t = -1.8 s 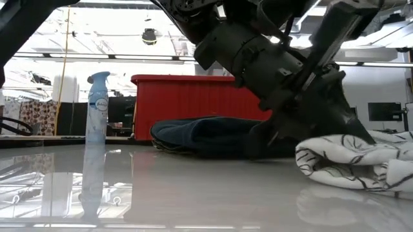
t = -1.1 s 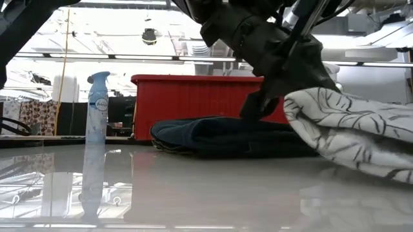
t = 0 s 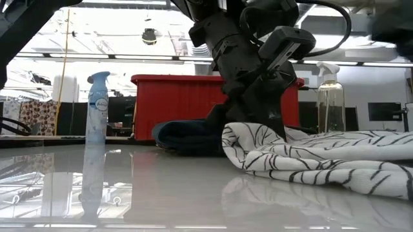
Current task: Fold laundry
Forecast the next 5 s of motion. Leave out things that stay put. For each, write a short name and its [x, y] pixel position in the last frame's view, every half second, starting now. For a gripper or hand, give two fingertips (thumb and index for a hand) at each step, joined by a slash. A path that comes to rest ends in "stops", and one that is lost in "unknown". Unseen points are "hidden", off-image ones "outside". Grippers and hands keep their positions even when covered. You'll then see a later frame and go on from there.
white cloth with black pattern: [326, 158] [324, 158] [324, 157] [323, 156] [323, 155] [324, 153] [326, 151] [326, 123] [300, 110] [280, 95] [263, 79]
robot's left gripper: [280, 145]/[281, 145] [274, 146]/[275, 145] [274, 146]/[275, 146] [250, 149]/[251, 149] [253, 149]/[255, 148] [257, 149]/[258, 148] [270, 145]/[271, 145] [274, 100]/[274, 100] [273, 57]/[273, 57] [287, 44]/[287, 44] [299, 24]/[299, 24]
robot's right gripper: outside outside outside outside outside outside [401, 179]/[406, 181] [398, 115]/[402, 116] [335, 75]/[338, 77] [305, 72]/[308, 73] [290, 66]/[292, 68]

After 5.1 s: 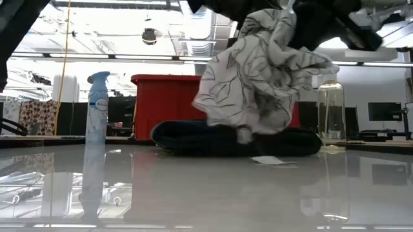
white cloth with black pattern: [259, 76] [243, 89] [226, 102] [212, 113] [213, 112] [213, 112] [213, 112] [213, 112] [213, 113] [213, 105] [213, 99]
robot's left gripper: [297, 22]/[297, 21] [237, 75]/[237, 74] [193, 105]/[194, 104] [183, 115]/[185, 111] [168, 115]/[171, 106] [166, 71]/[169, 59] [163, 14]/outside outside outside stops
robot's right gripper: [283, 63]/[285, 64] [245, 82]/[247, 83] [228, 110]/[230, 111] [227, 100]/[240, 108] [238, 86]/[254, 95] [253, 77]/[244, 72] [256, 106]/[241, 95] [246, 109]/[232, 98] [242, 123]/[227, 111] [221, 90]/[220, 89] [210, 79]/[209, 79]

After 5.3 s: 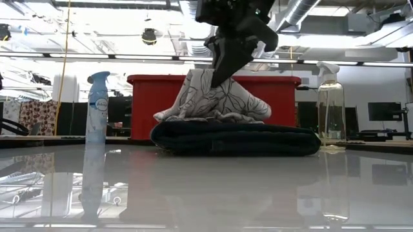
white cloth with black pattern: [212, 101] [214, 115] [214, 115] [215, 114] [221, 114] [223, 114] [226, 113] [226, 114] [226, 114] [229, 114] [261, 113]
folded dark blue jeans: [235, 138] [235, 138] [235, 138] [235, 138] [242, 138] [243, 138] [247, 138] [247, 138] [247, 138] [249, 138] [275, 140]
robot's left gripper: outside outside [191, 52]/[198, 37] [188, 116]/[189, 115] [199, 125]/[200, 125] [201, 105]/[201, 105] [203, 127]/[203, 127] [204, 75]/[204, 75] outside outside outside
robot's right gripper: [213, 87]/[210, 87] [210, 71]/[205, 74] [217, 57]/[220, 62] [223, 117]/[223, 118] [225, 115]/[227, 116] [217, 115]/[217, 115] [219, 129]/[219, 129] [221, 94]/[221, 94] [202, 106]/[202, 106] [179, 106]/[179, 106] [204, 137]/[204, 137]

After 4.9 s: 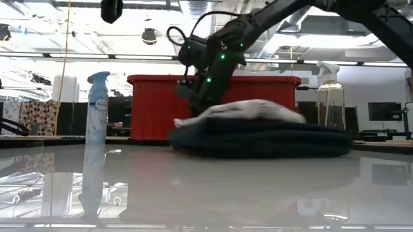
white cloth with black pattern: [242, 113] [336, 112] [339, 112] [353, 102] [368, 92] [387, 86] [390, 85] hidden hidden hidden hidden
folded dark blue jeans: [260, 139] [332, 144] [336, 144] [345, 144] [355, 143] [360, 138] [361, 137] [379, 138] stops
robot's right gripper: [194, 136]/[194, 136] [237, 120]/[237, 120] [230, 66]/[230, 66] [243, 127]/[243, 127] [281, 137]/[281, 137] [273, 111]/[273, 110] [302, 119]/[302, 119] [396, 148]/[396, 148] outside [293, 55]/[296, 56] [258, 14]/[259, 16]

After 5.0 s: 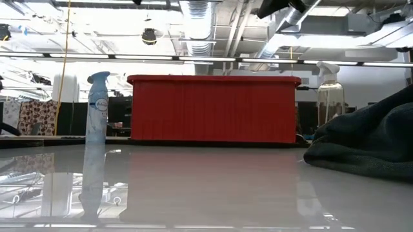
light gray cloth with tag: hidden hidden hidden hidden hidden hidden [192, 89] [186, 31] hidden hidden hidden
human hand on the left: outside outside outside [96, 59]/[65, 61] [74, 103]/[35, 104] [74, 63]/[53, 75] outside outside outside outside outside
robot's left gripper: outside [194, 30]/[201, 26] [187, 81]/[196, 81] [182, 118]/[191, 121] [176, 134]/[185, 135] [183, 137]/[184, 137] [193, 92]/[193, 92] [193, 2]/[193, 2] outside outside [158, 5]/[158, 5]
robot's right gripper: [258, 14]/[259, 16] [271, 25]/[273, 26] [274, 29]/[276, 30] [268, 46]/[270, 47] [261, 48]/[262, 49] [261, 47]/[262, 48] [260, 44]/[261, 45] [256, 38]/[258, 39] [242, 27]/[243, 29] [229, 2]/[229, 5] outside

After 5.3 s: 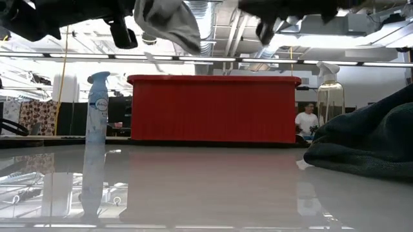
light gray cloth with tag: [168, 19] [170, 23] [172, 27] [172, 37] [223, 121] [297, 100] [323, 98] [276, 126] [256, 138] [257, 139] [259, 141]
robot's left gripper: outside outside outside [168, 3]/outside [161, 77]/[167, 55] [158, 83]/[165, 61] [165, 62]/[168, 39] [161, 71]/[166, 47] [156, 81]/[163, 57] [169, 101]/[177, 84] [224, 128]/[229, 126]
robot's right gripper: [238, 2]/[237, 6] [225, 13]/[221, 39] [192, 34]/[192, 58] [180, 35]/[180, 36] [222, 95]/[222, 95] [252, 63]/[252, 64] [318, 60]/[318, 61] [241, 127]/[241, 128] [239, 123]/[245, 128] [265, 108]/[269, 109] [274, 89]/[277, 92]

